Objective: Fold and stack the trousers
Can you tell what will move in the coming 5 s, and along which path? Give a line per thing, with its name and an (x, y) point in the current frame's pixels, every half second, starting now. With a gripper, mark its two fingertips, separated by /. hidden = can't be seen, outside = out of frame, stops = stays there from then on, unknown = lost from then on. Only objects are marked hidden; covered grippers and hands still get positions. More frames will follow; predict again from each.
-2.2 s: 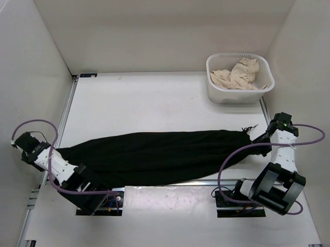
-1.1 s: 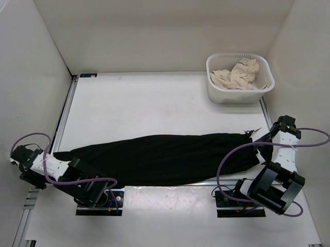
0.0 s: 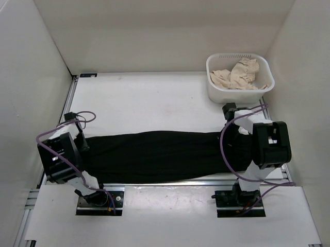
black trousers: (159, 156) (162, 138) (160, 138) (160, 138) (158, 142) stops
robot's left gripper: (79, 158)/(84, 156) (79, 131)/(91, 129) (60, 136)/(73, 130) (73, 147)/(73, 147) (68, 156)/(69, 156) (62, 159)/(74, 153) (56, 163)/(68, 155) (63, 161)/(63, 161) (62, 161)/(62, 161) (58, 165)/(67, 159) (63, 165)/(66, 163)
robot's right gripper: (220, 148)/(221, 149) (228, 123)/(231, 125) (229, 133)/(233, 135) (229, 139)/(233, 142) (229, 142)/(235, 145) (170, 150)/(177, 144) (166, 157)/(171, 151) (170, 154)/(170, 154) (173, 151)/(173, 151) (169, 159)/(175, 152) (170, 157)/(172, 155)

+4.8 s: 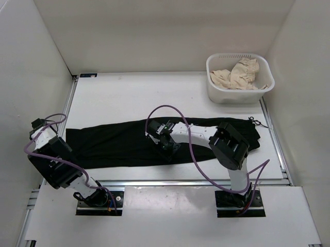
robot's left gripper: (58, 166)/(69, 159) (65, 165)/(65, 165) (65, 165)/(65, 165) (65, 166)/(65, 166) (64, 166)/(64, 166) (64, 166)/(64, 166) (64, 166)/(64, 166) (64, 166)/(64, 166) (64, 166)/(64, 166) (63, 166)/(63, 166) (61, 165)/(61, 165)
robot's right gripper: (169, 160)/(175, 153) (171, 156)/(173, 154) (167, 155)/(171, 150) (165, 156)/(169, 151) (167, 156)/(167, 156) (167, 160)/(173, 153) (162, 157)/(165, 153) (164, 153)/(164, 153) (164, 154)/(166, 152) (166, 150)/(166, 150) (172, 157)/(172, 157)

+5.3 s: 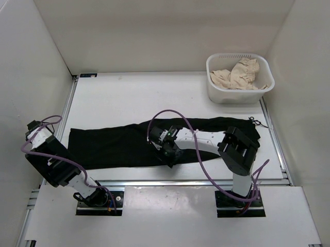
black trousers: (159, 144) (159, 144) (159, 144) (160, 143) (161, 142) (163, 142) (161, 142) (140, 143) stops
robot's left gripper: (61, 165)/(62, 165) (66, 151)/(71, 149) (72, 159)/(76, 158) (69, 158)/(73, 157) (69, 159)/(74, 157) (72, 159)/(76, 157) (83, 153)/(87, 152) stops
robot's right gripper: (171, 166)/(176, 160) (196, 138)/(205, 138) (239, 152)/(244, 156) (244, 136)/(256, 148) (244, 134)/(252, 148) (249, 139)/(250, 140) (242, 118)/(243, 118) (161, 131)/(162, 131) (149, 134)/(151, 134) (144, 136)/(160, 130) (193, 143)/(206, 149)

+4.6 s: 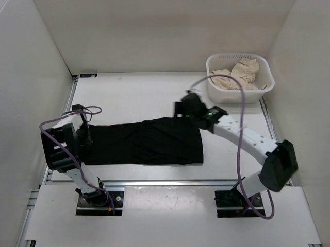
black trousers: (139, 143) (141, 143) (164, 143) (178, 143) (168, 145) (163, 147) (161, 148) (161, 147) (158, 146) (155, 145) (155, 145)
robot's left gripper: (82, 152)/(86, 151) (82, 152)/(86, 152) (80, 143)/(90, 141) (83, 140)/(93, 138) (113, 149)/(121, 147) (110, 136)/(119, 135) (128, 126)/(141, 129) (141, 141)/(145, 142) (130, 125)/(130, 125) (117, 119)/(122, 118) (113, 145)/(122, 142)
robot's right gripper: (172, 123)/(188, 124) (192, 143)/(201, 147) (222, 140)/(222, 140) (183, 126)/(183, 126) (146, 145)/(146, 145) (125, 157)/(134, 150) (174, 134)/(188, 131) (183, 152)/(196, 154) (185, 162)/(185, 162) (179, 159)/(188, 161) (164, 109)/(177, 106)

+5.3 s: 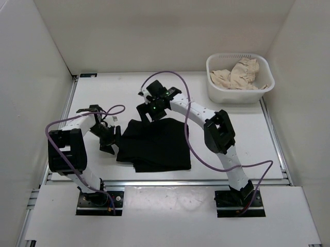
black trousers: (155, 145) (156, 146) (154, 148) (153, 148) (152, 147) (152, 147) (152, 146) (152, 146) (155, 138) (161, 127) (162, 126)
robot's left gripper: (115, 153)/(125, 150) (123, 160)/(123, 160) (114, 164)/(123, 162) (119, 122)/(129, 120) (130, 126)/(130, 126) (119, 124)/(124, 123) (103, 121)/(116, 119) (111, 147)/(121, 143) (123, 141)/(123, 141) (124, 136)/(127, 135) (90, 125)/(105, 120)
robot's right gripper: (144, 126)/(154, 120) (146, 127)/(146, 127) (152, 111)/(158, 110) (148, 135)/(152, 132) (140, 161)/(140, 161) (143, 166)/(144, 166) (160, 133)/(174, 132) (173, 139)/(184, 143) (182, 137)/(182, 137) (186, 119)/(192, 126) (202, 110)/(218, 117)

